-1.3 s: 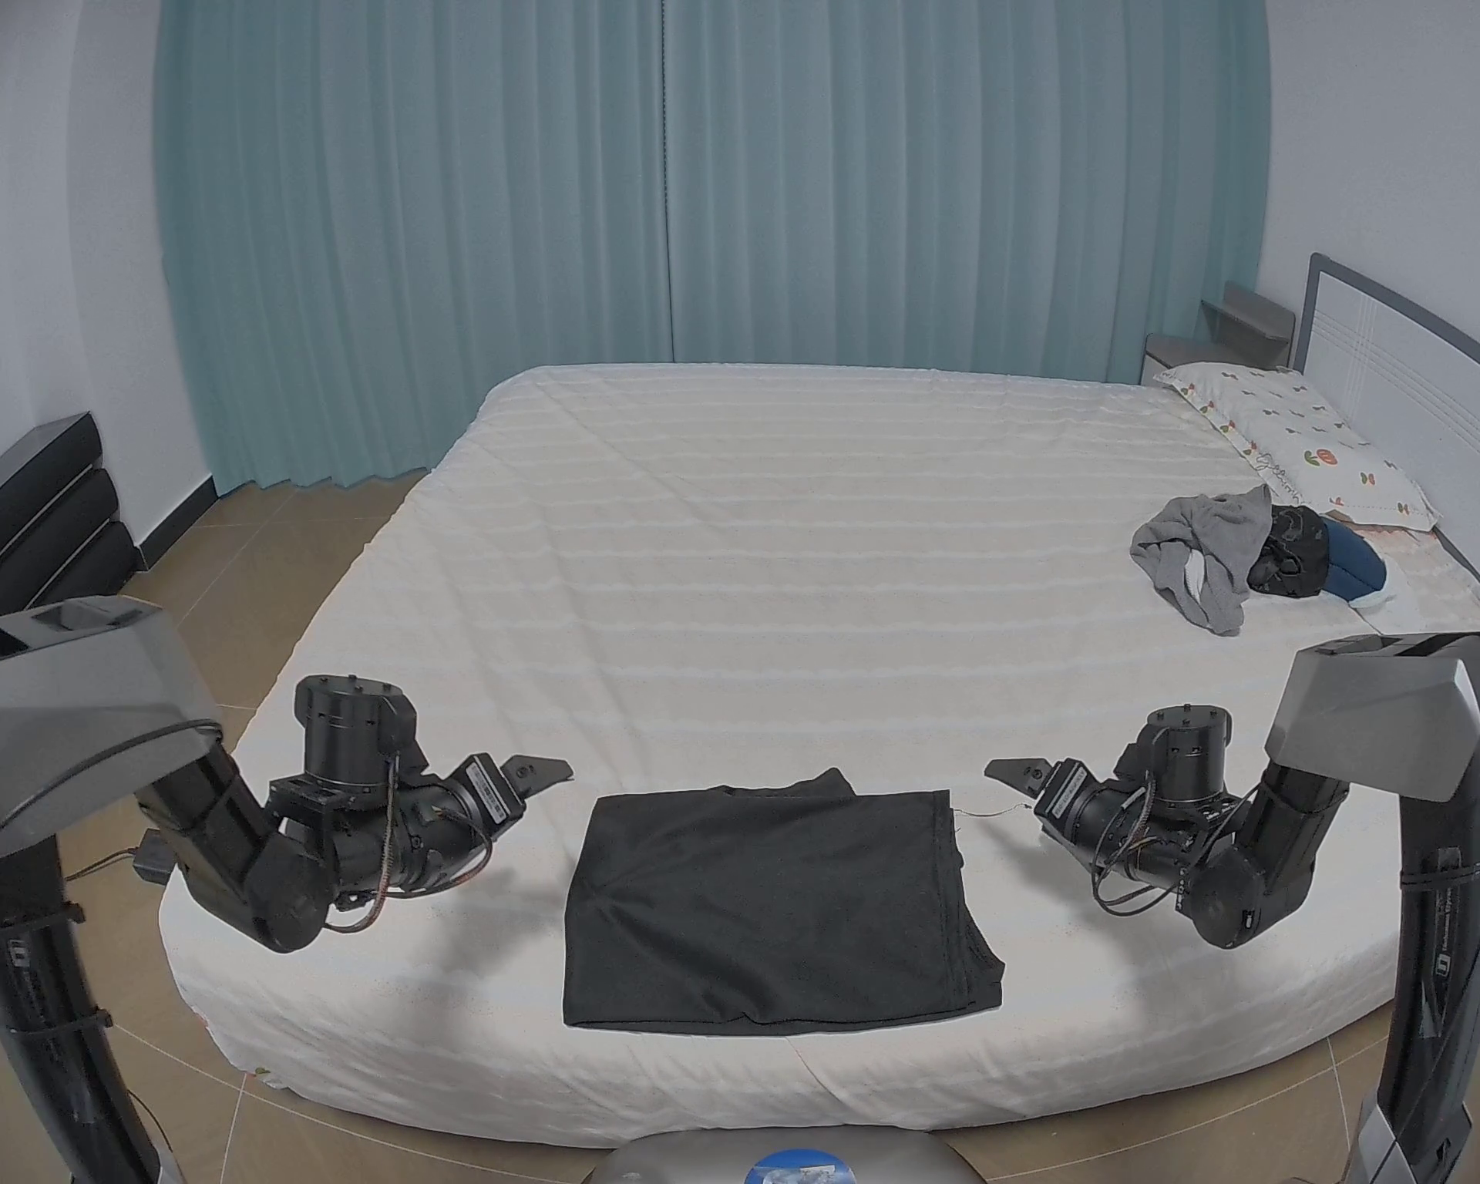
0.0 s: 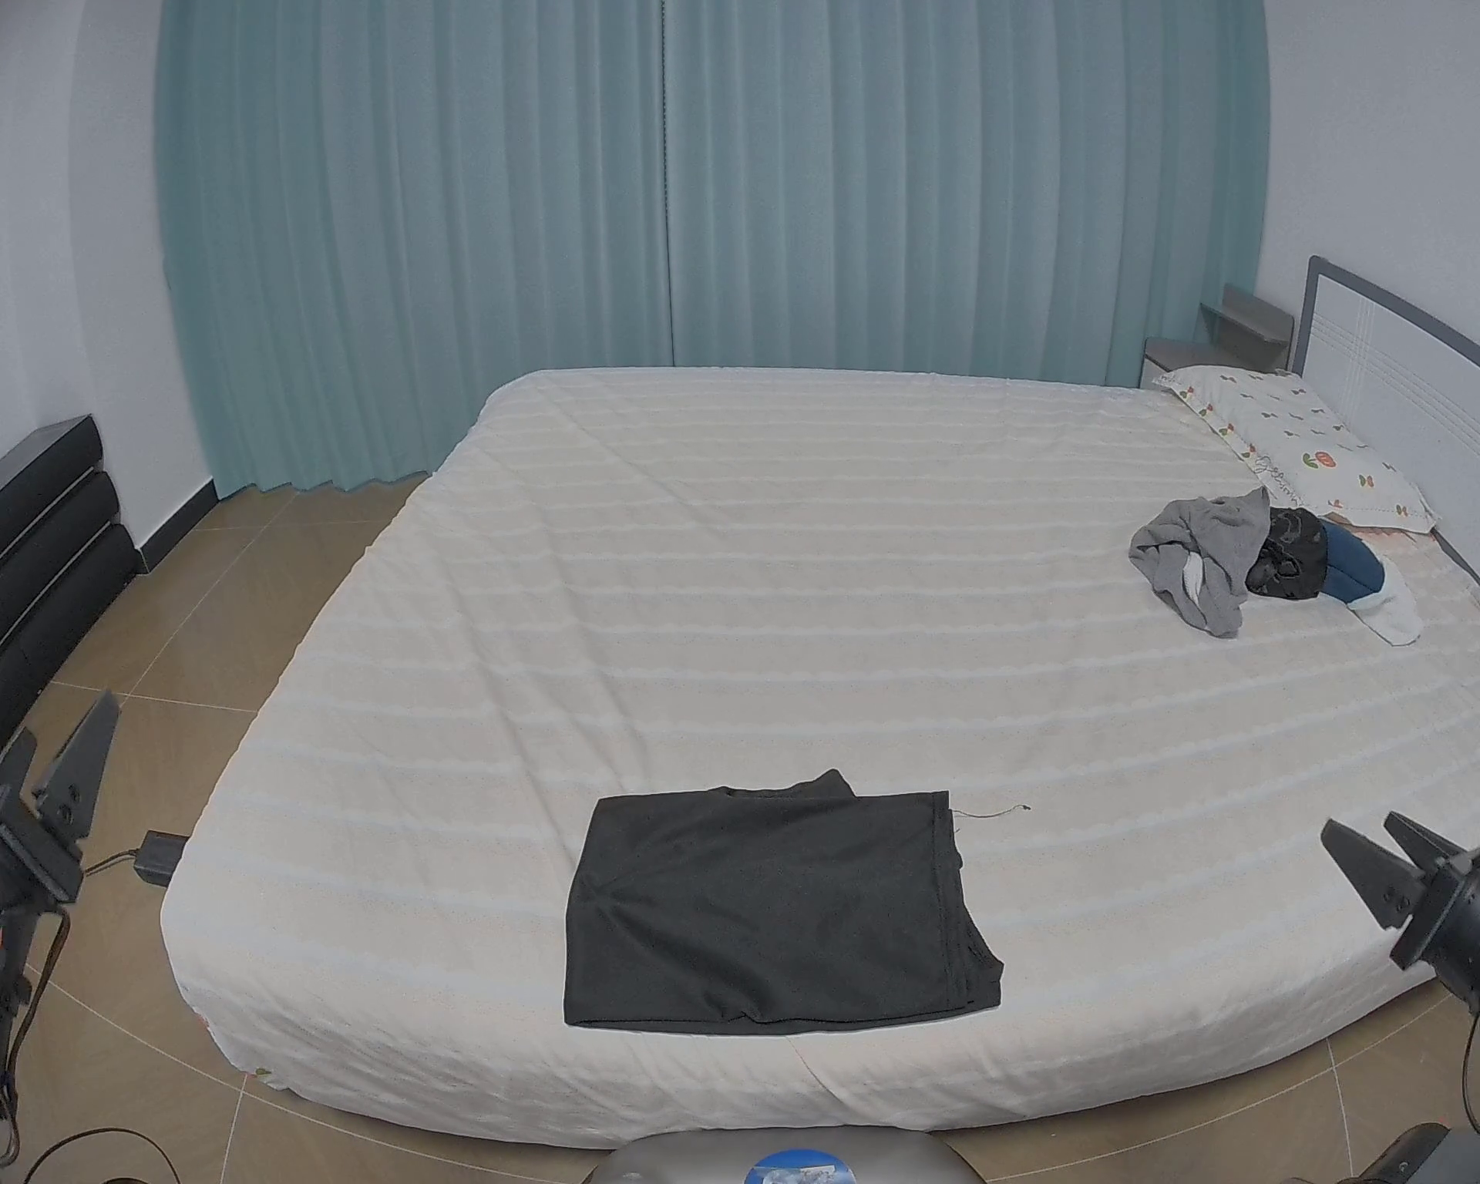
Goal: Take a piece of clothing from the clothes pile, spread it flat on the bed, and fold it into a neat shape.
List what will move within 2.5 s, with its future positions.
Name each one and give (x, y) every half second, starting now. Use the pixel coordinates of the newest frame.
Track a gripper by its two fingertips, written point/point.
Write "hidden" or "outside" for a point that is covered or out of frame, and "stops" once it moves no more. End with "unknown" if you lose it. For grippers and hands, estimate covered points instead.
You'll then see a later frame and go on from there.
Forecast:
robot's left gripper: (33, 738)/(111, 703) outside/(18, 845) outside/(6, 921) outside/(30, 927) (32, 967)/(128, 1004) (50, 972)/(149, 1020)
robot's right gripper: (1336, 813)/(1394, 811) (1388, 936)/(1457, 894) (1401, 992)/outside (1403, 982)/outside (1389, 997)/(1468, 944) (1382, 1004)/(1463, 944)

